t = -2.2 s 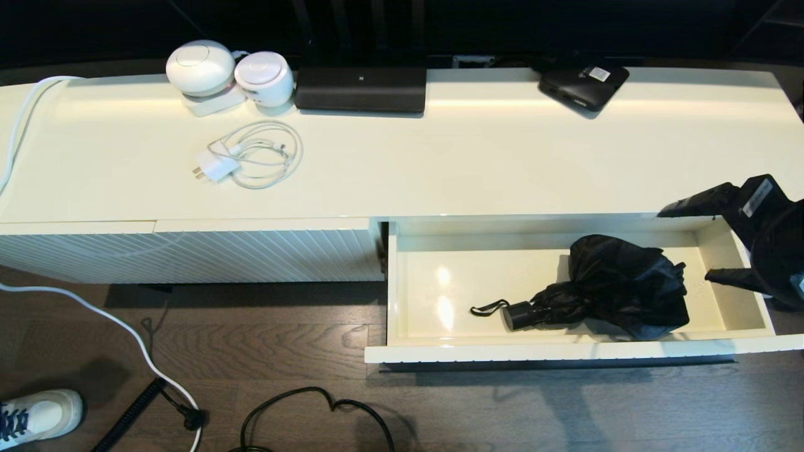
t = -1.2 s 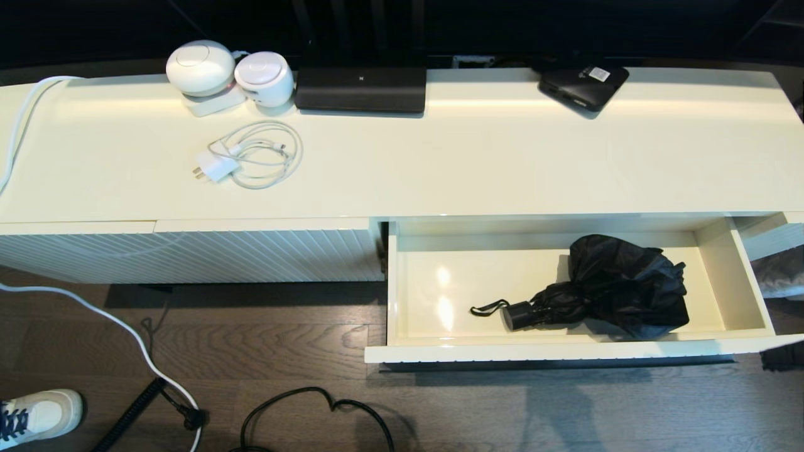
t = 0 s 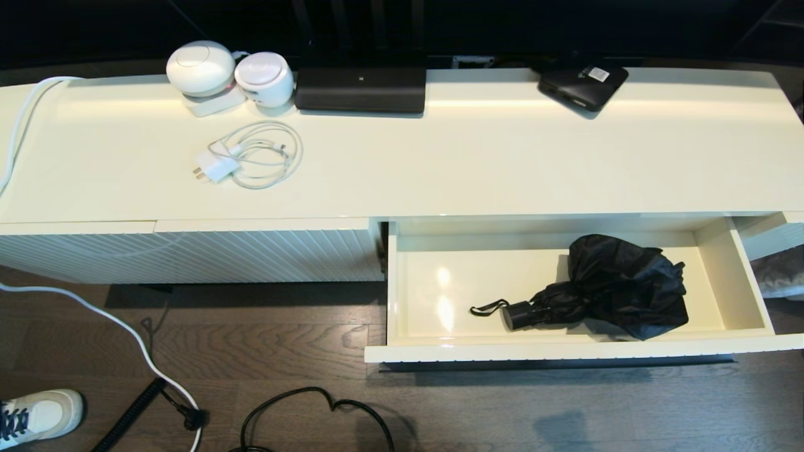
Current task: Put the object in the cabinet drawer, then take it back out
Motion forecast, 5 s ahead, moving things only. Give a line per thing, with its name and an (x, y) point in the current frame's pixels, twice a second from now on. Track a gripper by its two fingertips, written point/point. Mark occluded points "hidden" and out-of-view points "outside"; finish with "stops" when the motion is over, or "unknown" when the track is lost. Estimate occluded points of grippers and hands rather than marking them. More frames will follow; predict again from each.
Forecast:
black folded umbrella: (605, 291) (605, 291) (605, 291) (605, 291) (605, 291) (605, 291) (605, 289) (601, 274) (597, 258) (594, 248) (592, 241)
cream cabinet drawer: (575, 291) (575, 291) (575, 291) (575, 291) (575, 291) (575, 291) (575, 289) (572, 273) (568, 257) (566, 246) (564, 239)
robot's right gripper: outside outside outside outside (642, 420)/(643, 419) (627, 388)/(629, 387) (620, 361)/(621, 361) (615, 339)/(617, 338) (609, 318)/(610, 317) (609, 300)/(610, 300) (599, 297)/(601, 296)

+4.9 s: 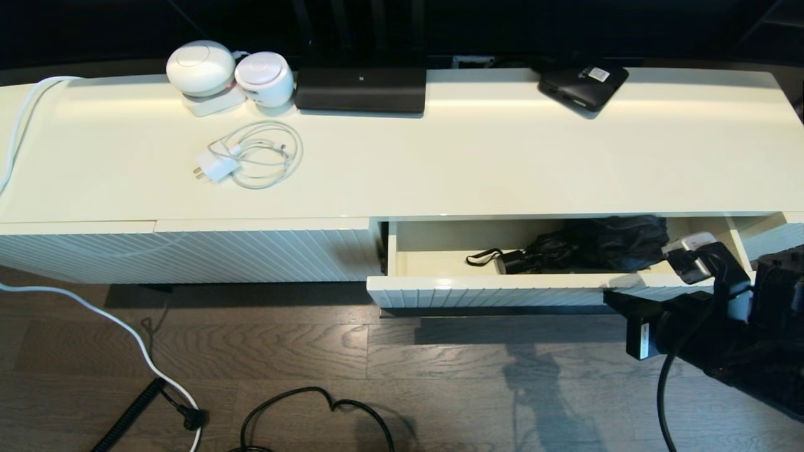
black folded umbrella: (593, 245) (588, 232) (585, 221) (582, 211) (580, 204) stops
cream cabinet drawer: (565, 242) (562, 229) (559, 218) (557, 209) (555, 203) stops
robot's right gripper: (603, 300)/(604, 300) (590, 284)/(591, 283) (584, 262)/(585, 262) (573, 258)/(574, 258) (563, 250)/(564, 249) (561, 248)/(562, 247) (607, 243)/(608, 242) (710, 316)/(712, 316) outside outside/(780, 423) (716, 444)/(712, 365)

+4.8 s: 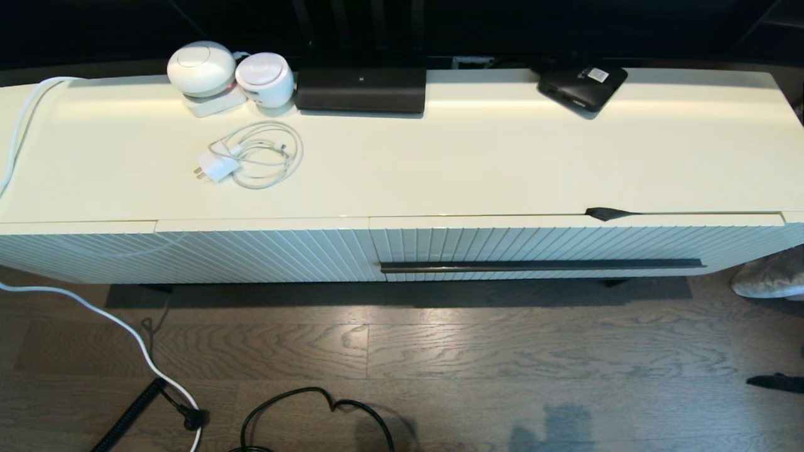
robot's right gripper: outside/(746, 385) (674, 427)/(661, 346) (609, 393)/(599, 320) (585, 378)/(577, 310) (576, 369)/(570, 304) (573, 345)/(570, 284) (569, 340)/(565, 280) (562, 335)/(559, 276) (560, 324)/(557, 267) (558, 324)/(555, 268) (559, 331)/(555, 274)

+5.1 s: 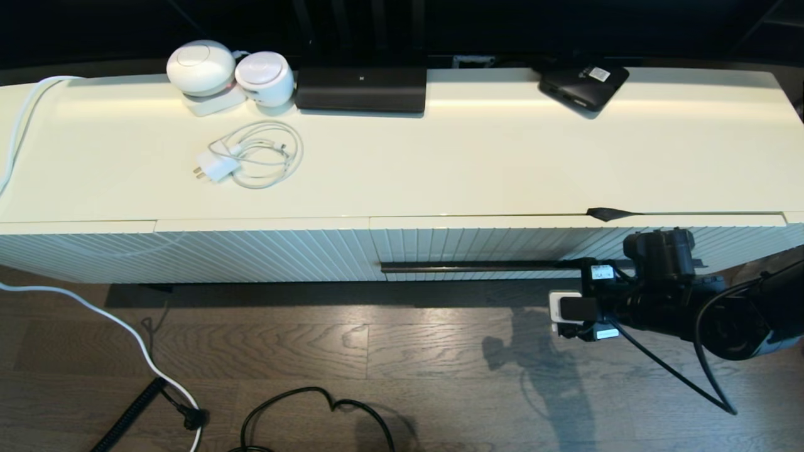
black folded umbrella: (580, 202) (587, 224) (591, 238) stops
cream cabinet drawer: (555, 201) (560, 222) (563, 234) stops
robot's right gripper: (560, 334)/(556, 277) (569, 360)/(562, 300) (580, 378)/(571, 315) (594, 399)/(582, 330) (636, 415)/(627, 348) (715, 372)/(715, 370) (716, 347)/(716, 345) (634, 292)/(634, 290) (595, 255)/(595, 253) (580, 262)/(580, 260) (582, 265)/(582, 264)

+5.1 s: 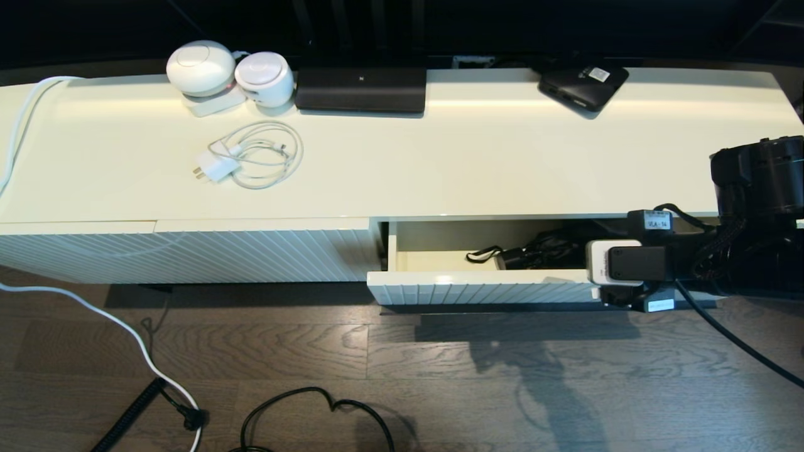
black folded umbrella: (593, 242) (597, 253) (604, 277) (610, 299) (612, 308) (615, 316) stops
cream cabinet drawer: (564, 240) (567, 251) (573, 274) (577, 296) (579, 303) (580, 309) stops
robot's right gripper: (583, 265)/(583, 264) (590, 283)/(589, 281) (608, 331)/(608, 330) (622, 372)/(621, 370) (635, 401)/(635, 399) (652, 380)/(651, 378) (708, 352)/(708, 349) (776, 325)/(777, 322) outside (788, 331)/(790, 331) (692, 359)/(720, 374)

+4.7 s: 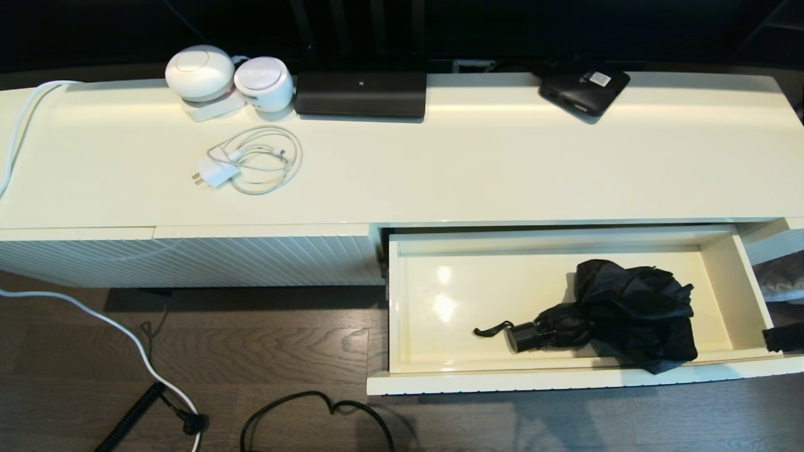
black folded umbrella: (616, 318) (616, 318) (616, 318) (616, 318) (616, 318) (615, 318) (613, 319) (612, 320) (609, 322) (614, 318) (629, 307)
robot's right gripper: (763, 344)/(765, 344) (664, 347)/(710, 378) (659, 305)/(728, 359) (637, 290)/(705, 351) (617, 281)/(675, 340) (607, 278)/(660, 335) (607, 283)/(658, 339) (614, 300)/(641, 331) (619, 305)/(634, 322) (627, 301)/(638, 313) (649, 295)/(651, 297)

